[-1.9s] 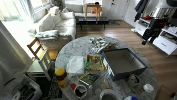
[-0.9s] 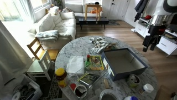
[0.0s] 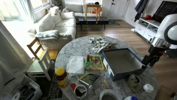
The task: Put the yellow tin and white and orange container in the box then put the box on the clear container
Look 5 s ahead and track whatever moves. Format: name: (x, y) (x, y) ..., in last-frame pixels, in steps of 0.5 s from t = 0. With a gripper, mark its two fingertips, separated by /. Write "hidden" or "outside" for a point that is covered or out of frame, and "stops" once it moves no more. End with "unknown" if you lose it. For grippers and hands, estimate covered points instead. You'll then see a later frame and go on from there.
yellow tin: (134, 81) (134, 81) (134, 81) (134, 81) (134, 81) (134, 81) (133, 81) (132, 78) (137, 74) (140, 65) (126, 61)
gripper: (150, 66)/(143, 68) (150, 66)/(143, 69) (148, 70)/(141, 73) (146, 74)/(140, 78) (141, 76)/(137, 78) (140, 78)/(137, 79) (139, 79)/(138, 80) (138, 76)/(137, 76) (143, 71)/(142, 72) (145, 60)/(144, 61) (132, 58)/(131, 58)

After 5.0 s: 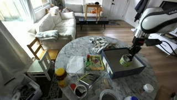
yellow tin: (126, 61) (120, 63) (118, 65) stops
white and orange container: (146, 89) (146, 89) (146, 89) (146, 89) (146, 89) (146, 89) (146, 89) (146, 89) (148, 89) (151, 89) (152, 86)
gripper: (132, 58)/(131, 58) (124, 61)/(123, 61) (124, 61)/(121, 62) (139, 64)/(131, 65) (153, 72)/(144, 73) (155, 78)/(146, 80) (162, 87)/(152, 90) (160, 88)/(150, 91) (156, 88)/(146, 90) (153, 88)/(147, 90) (164, 81)/(158, 83)

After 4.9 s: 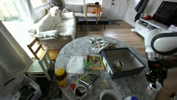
white and orange container: (154, 88) (147, 78) (139, 67) (133, 65) (130, 67) stops
gripper: (161, 86)/(154, 87) (162, 62)/(156, 63) (146, 59)/(141, 60) (138, 63)/(133, 64) (136, 64)/(130, 65) (137, 54)/(128, 55) (137, 53)/(129, 54) (142, 48)/(134, 48) (139, 52)/(132, 52) (138, 53)/(131, 53) (138, 53)/(131, 53)

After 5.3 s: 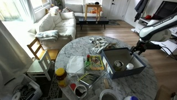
yellow tin: (118, 66) (118, 66) (118, 66) (116, 64) (115, 63) (114, 60) (116, 59) (119, 57) (121, 59) (119, 60) (115, 61)
white and orange container: (129, 68) (129, 68) (129, 68) (127, 66) (124, 65) (124, 62) (127, 60) (131, 58) (133, 60) (131, 62) (127, 62)
dark blue shoebox: (123, 62) (123, 62) (123, 62) (121, 61) (120, 60) (120, 57) (121, 56) (122, 54) (121, 57) (118, 59) (114, 60)
gripper: (138, 55)/(131, 55) (138, 58)/(131, 58) (134, 59)/(132, 59) (133, 59)/(133, 59) (133, 58)/(133, 58) (133, 56)/(132, 56) (133, 54)/(133, 54) (133, 51)/(133, 51) (132, 50)/(131, 50) (129, 49)/(129, 49) (125, 49)/(125, 49)

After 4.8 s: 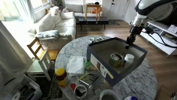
yellow tin: (116, 60) (113, 62) (111, 65) (108, 67) (103, 70) (100, 71) (98, 72) (97, 73) (96, 74) stops
white and orange container: (128, 61) (125, 63) (124, 65) (120, 68) (116, 71) (112, 72) (110, 73) (109, 74) (109, 76) stops
dark blue shoebox: (115, 59) (112, 61) (111, 64) (107, 68) (102, 70) (99, 71) (97, 72) (95, 73) (94, 75) stops
gripper: (127, 49)/(127, 49) (125, 50)/(125, 50) (123, 51)/(123, 51) (119, 53)/(119, 53) (115, 55)/(115, 55) (112, 56)/(112, 56) (111, 57)/(111, 57) (110, 57)/(110, 57) (109, 58)/(109, 58) stops

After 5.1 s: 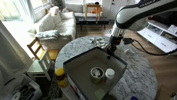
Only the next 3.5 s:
gripper: (109, 59)/(109, 59) (108, 59)/(108, 59) (108, 59)/(108, 60) (108, 60)/(108, 60) (109, 59)/(107, 61) (110, 57)/(106, 60) (112, 49)/(108, 51) (117, 34)/(114, 32)

